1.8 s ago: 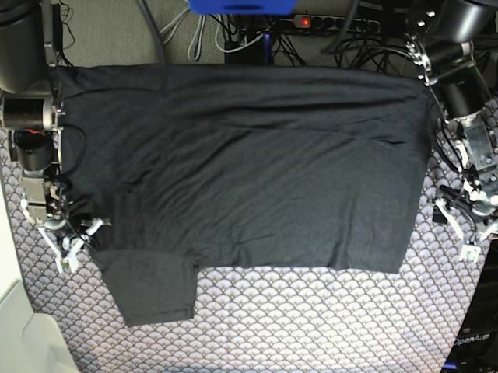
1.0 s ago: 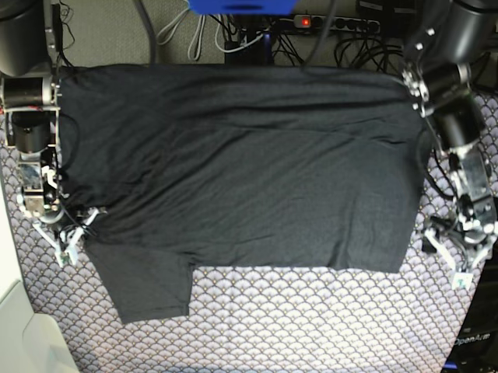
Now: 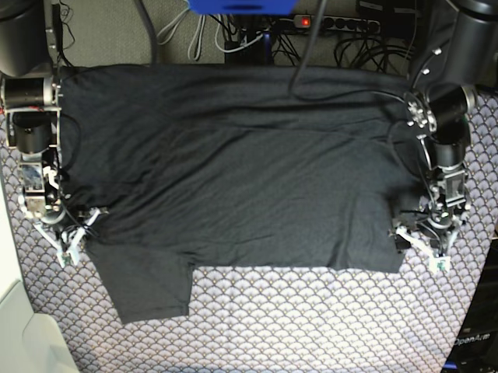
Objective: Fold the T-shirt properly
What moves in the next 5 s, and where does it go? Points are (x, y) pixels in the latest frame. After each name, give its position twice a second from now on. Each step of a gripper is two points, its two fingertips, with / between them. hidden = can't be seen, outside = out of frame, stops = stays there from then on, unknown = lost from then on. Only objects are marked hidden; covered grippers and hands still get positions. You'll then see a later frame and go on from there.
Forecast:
dark grey T-shirt: (237, 175) (237, 175) (237, 175) (237, 175) (237, 175) (237, 174) (237, 172) (236, 167) (236, 158) (235, 149) (235, 145)
robot's left gripper: (432, 245)/(404, 250) (429, 247)/(401, 254) (421, 242)/(393, 248) (412, 242)/(395, 245) (406, 243)/(405, 243) (417, 246)/(415, 246) (419, 243)/(417, 244) (433, 237)/(432, 237) (439, 227)/(438, 227) (440, 216)/(439, 216) (445, 204)/(444, 204)
robot's right gripper: (88, 234)/(87, 234) (89, 234)/(87, 234) (89, 234)/(87, 234) (88, 233)/(87, 233) (88, 233)/(87, 233) (84, 233)/(83, 233) (88, 233)/(86, 234) (71, 220)/(70, 220) (67, 211)/(66, 211) (66, 193)/(65, 194) (65, 176)/(64, 177)

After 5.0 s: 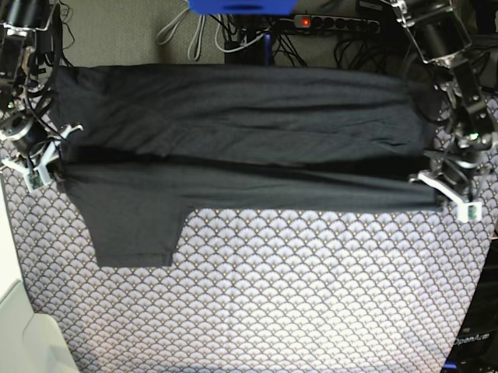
dark grey T-shirt: (235, 145) (234, 140) (234, 135) (233, 131) stops
robot's left gripper: (445, 204)/(444, 204) (446, 193)/(445, 194) (446, 181)/(444, 181) (447, 169)/(445, 169) (448, 168)/(447, 169) (452, 162)/(425, 161) (467, 154)/(441, 154) (463, 149)/(437, 148) (464, 143)/(438, 143) (466, 148)/(440, 147) (467, 150)/(440, 149)
robot's right gripper: (65, 176)/(64, 177) (63, 163)/(61, 164) (60, 143)/(59, 144) (60, 138)/(59, 138) (61, 131)/(60, 131) (67, 125)/(52, 133) (48, 137)/(33, 144) (56, 194)/(40, 200) (66, 227)/(52, 231) (94, 225)/(80, 231) (100, 219)/(86, 222)

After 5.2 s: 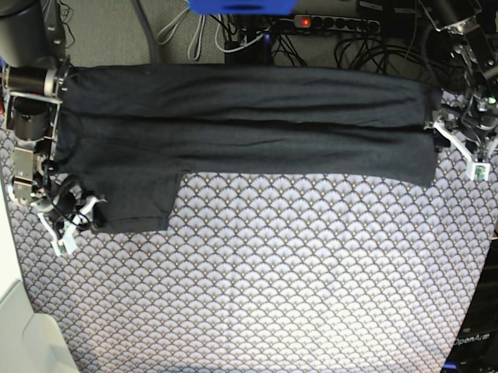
dark grey T-shirt: (233, 128) (233, 127) (237, 124) (241, 122) stops
robot's right gripper: (103, 219)/(90, 222) (91, 208)/(90, 208) (73, 183)/(72, 184) (57, 166)/(56, 166) (69, 125)/(68, 126) (60, 115)/(59, 116) (70, 106)/(68, 107) (89, 84)/(78, 88) (67, 84)/(50, 89) (91, 114)/(75, 120) (91, 123)/(76, 129)

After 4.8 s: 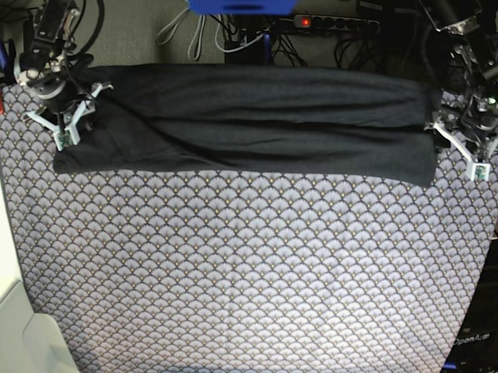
dark grey T-shirt: (243, 120) (243, 120) (243, 120) (243, 120) (241, 120) (227, 120) (209, 120) (198, 120) (195, 120) stops
robot's left gripper: (467, 151)/(440, 151) (452, 147)/(427, 147) (444, 143)/(420, 144) (432, 139)/(415, 141) (422, 138)/(419, 138) (376, 165)/(373, 164) (309, 156)/(306, 155) (254, 157)/(251, 156) (252, 153)/(248, 153) (234, 144)/(230, 144) (244, 149)/(240, 149)

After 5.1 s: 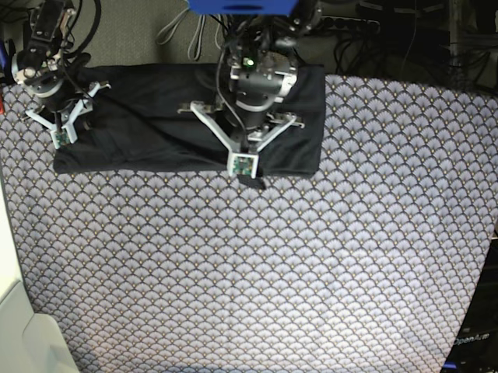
robot's left gripper: (234, 145)/(230, 145) (207, 139)/(203, 138) (208, 139)/(204, 138) (224, 135)/(189, 125) (239, 138)/(238, 137) (239, 141)/(238, 141) (243, 131)/(243, 131) (237, 118)/(237, 118) (257, 128)/(256, 128) (204, 87)/(204, 87) (280, 149)/(280, 149)

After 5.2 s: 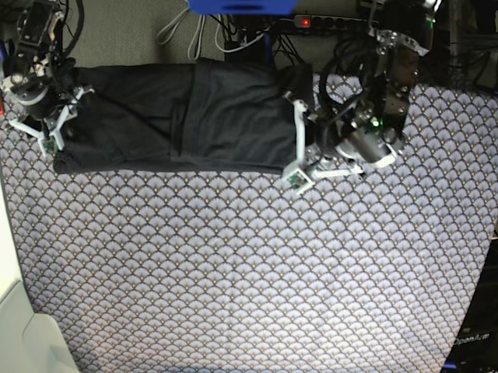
robot's left gripper: (300, 143)/(300, 143) (336, 147)/(336, 147) (334, 146)/(334, 146) (334, 147)/(334, 147) (334, 147)/(334, 147) (335, 147)/(335, 147) (335, 147)/(335, 147) (335, 147)/(335, 147) (335, 147)/(335, 147) (335, 147)/(335, 147) (372, 165)/(372, 165)
robot's right gripper: (74, 130)/(59, 136) (51, 146)/(36, 151) (61, 132)/(35, 139) (64, 125)/(37, 131) (74, 122)/(47, 128) (75, 119)/(50, 124) (81, 117)/(57, 120) (80, 118)/(57, 120) (72, 118)/(68, 118) (63, 126)/(61, 127) (86, 129)/(83, 131)

